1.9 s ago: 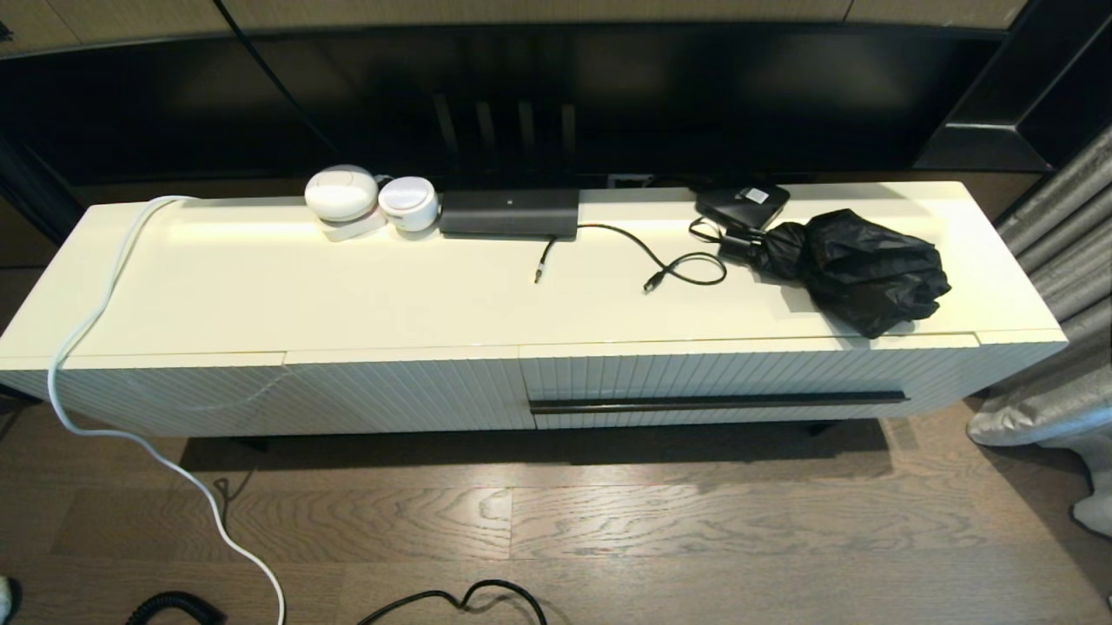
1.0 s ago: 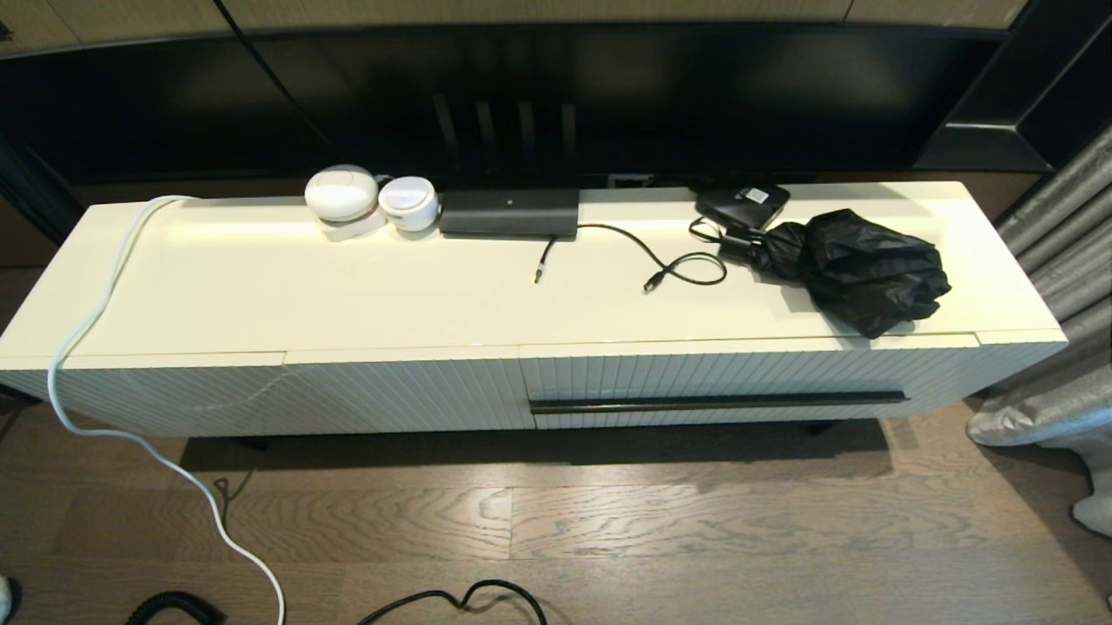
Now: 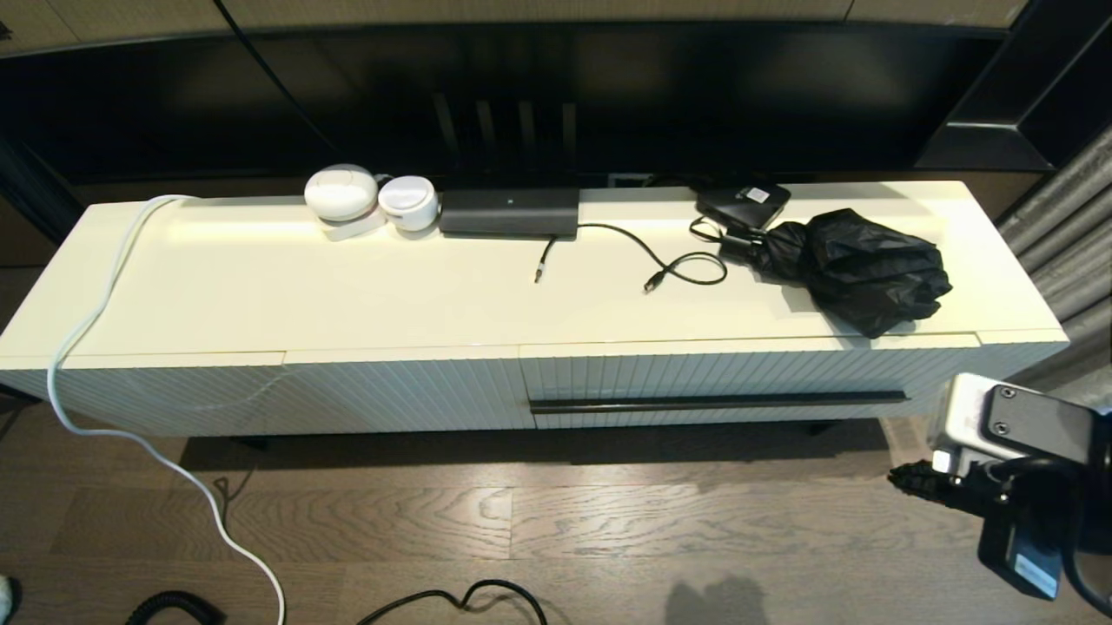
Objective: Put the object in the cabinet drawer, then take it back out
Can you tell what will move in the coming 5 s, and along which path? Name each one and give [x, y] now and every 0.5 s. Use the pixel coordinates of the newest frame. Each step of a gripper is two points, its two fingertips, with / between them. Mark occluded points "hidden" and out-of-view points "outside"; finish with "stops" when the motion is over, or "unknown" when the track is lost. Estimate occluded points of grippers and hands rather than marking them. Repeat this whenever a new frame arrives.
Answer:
robot's right gripper: [894, 478]/[894, 476] [810, 478]/[811, 475] [762, 454]/[763, 452] [741, 447]/[746, 429] [741, 492]/[747, 435] [743, 504]/[744, 432] [724, 497]/[726, 425] [714, 483]/[717, 413] [707, 472]/[712, 404] [702, 460]/[708, 394] [703, 460]/[707, 395]

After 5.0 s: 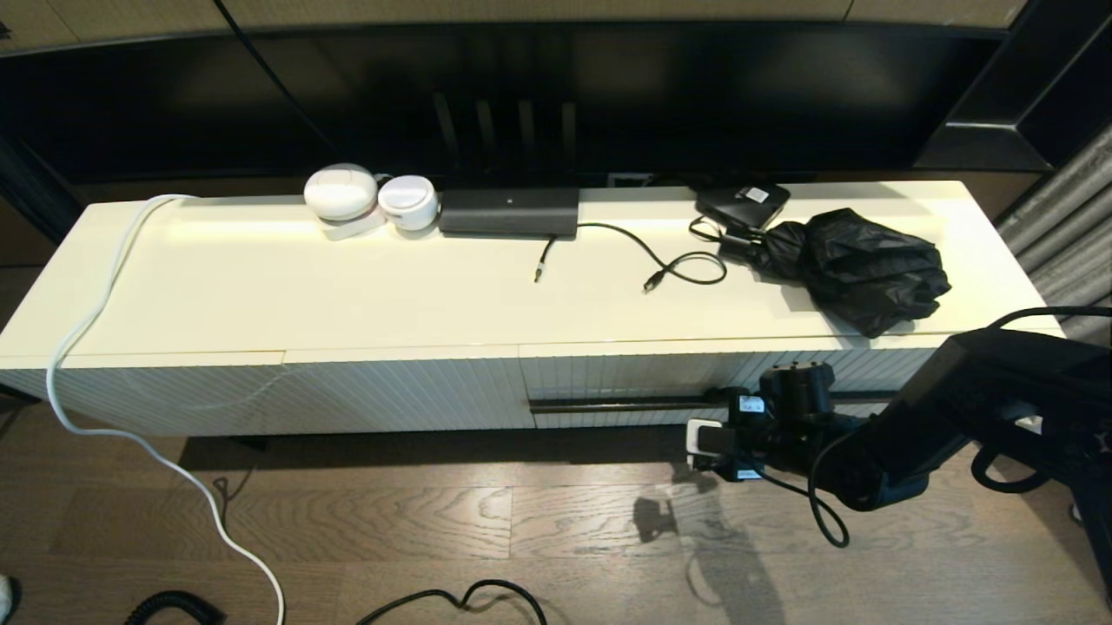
robot's right gripper: [703, 460]/[707, 395] [703, 471]/[707, 405] [706, 481]/[708, 413] [712, 497]/[711, 427] [722, 519]/[719, 446] [732, 522]/[729, 446] [769, 499]/[768, 454] [886, 498]/[886, 495] [861, 425]/[861, 423] [791, 393]/[791, 391] [761, 381]/[761, 379]

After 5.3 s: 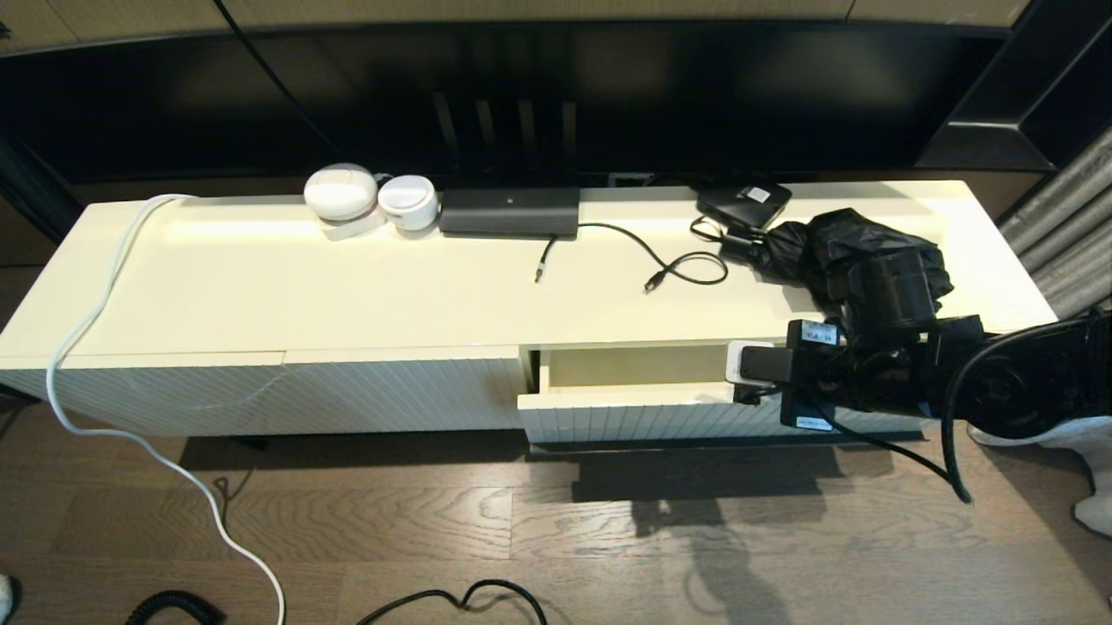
cream drawer with black handle: [749, 398] [749, 398] [749, 398] [749, 398] [749, 398] [751, 406] [753, 413] [756, 422] [758, 429] stops
robot's right gripper: [757, 375]/[757, 374] [751, 356]/[752, 355] [744, 361]/[744, 360] [739, 363]/[739, 361] [748, 376]/[748, 374] [758, 400]/[758, 398] [765, 428]/[765, 427] [777, 456]/[777, 454] [792, 480]/[792, 478] [802, 497]/[801, 495] [802, 487]/[801, 484]

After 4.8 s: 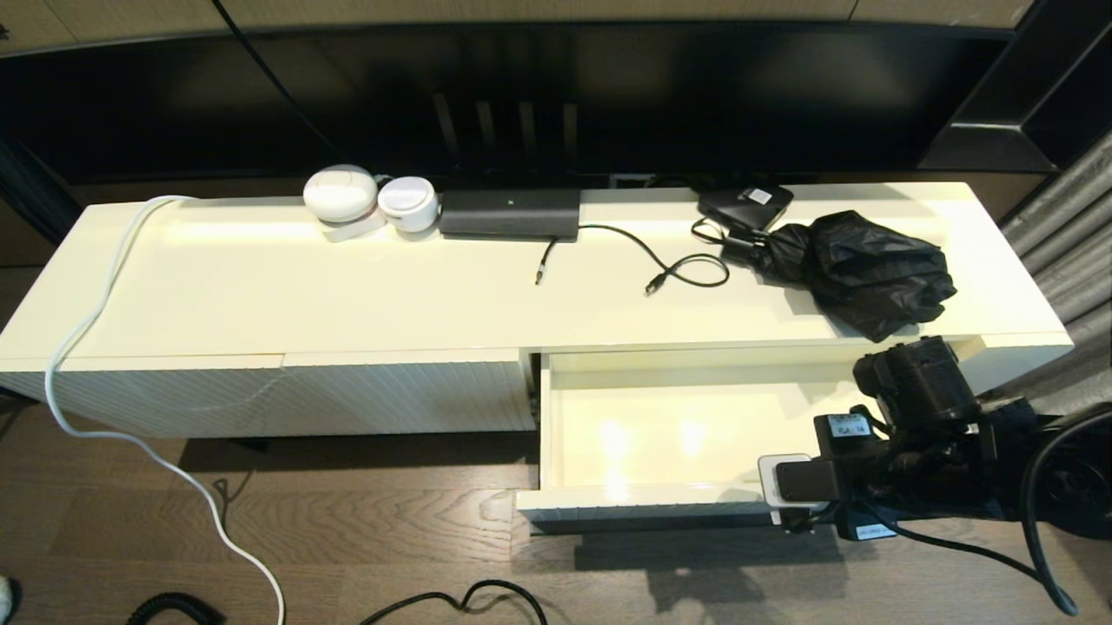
robot's right gripper: [803, 499]/[803, 497] [800, 448]/[800, 446] [857, 416]/[856, 406] [965, 421]/[954, 338] [934, 358]/[928, 264] [878, 313]/[888, 227] [857, 304]/[876, 225] [847, 293]/[875, 217] [841, 302]/[867, 227] [845, 299]/[864, 243] [849, 282]/[855, 265]

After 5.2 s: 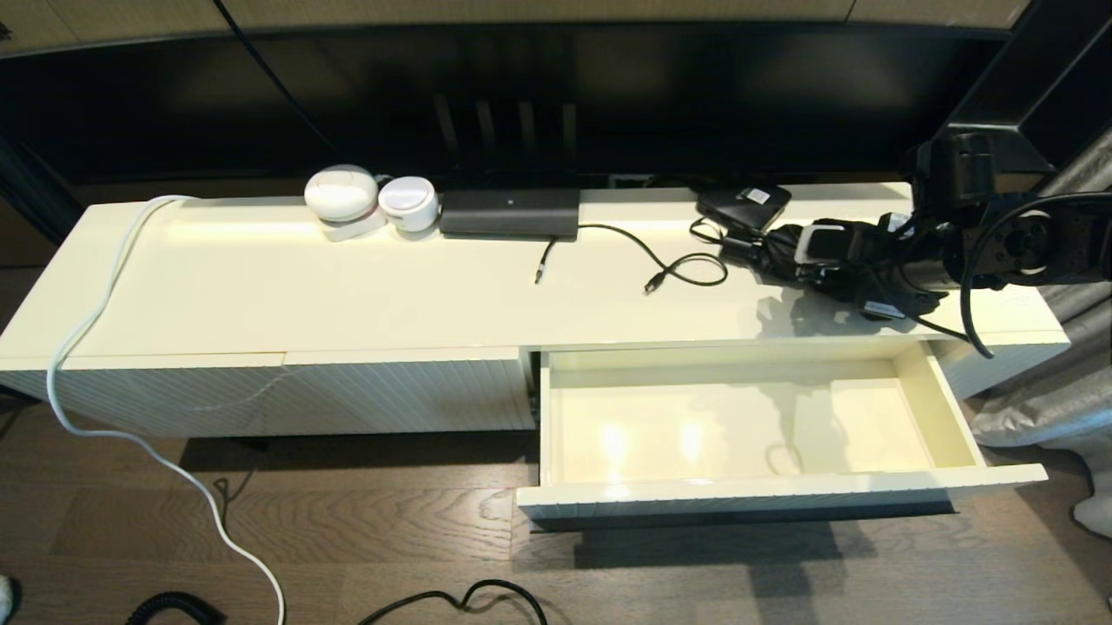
black folded umbrella: [843, 267] [848, 260] [872, 229] [906, 260] [896, 330] [882, 398] [826, 424] [805, 434] [787, 434] [771, 425] [762, 427]
robot's right gripper: [850, 282]/[854, 269] [861, 265]/[864, 256] [897, 228]/[901, 220] [951, 263]/[954, 253] [969, 344]/[971, 334] [924, 403]/[925, 394] [864, 434]/[864, 426] [837, 441]/[837, 434] [816, 437]/[816, 430] [796, 425]/[796, 418] [789, 429]/[789, 394]

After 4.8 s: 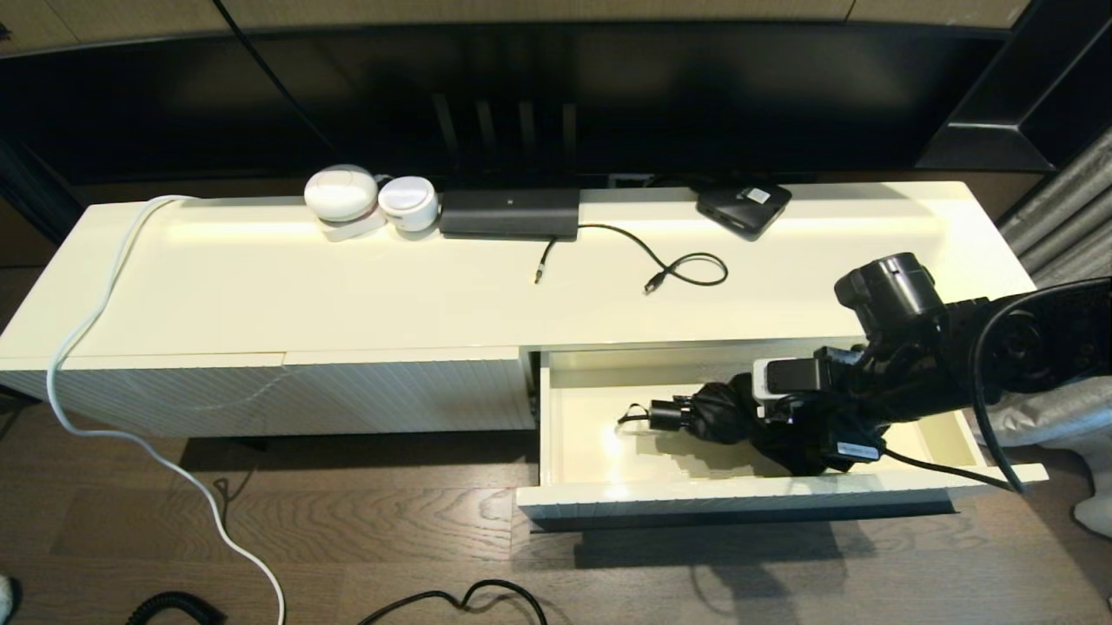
robot's right gripper: [793, 424]/[793, 412] [789, 437]/[790, 381] [808, 422]/[814, 347] [873, 419]/[884, 322] [994, 464]/[997, 395] [1034, 486]/[1034, 483] [1028, 553]/[1028, 550] [985, 588]/[985, 584] [933, 589]/[933, 586] [885, 510]/[885, 507] [813, 367]/[816, 353]

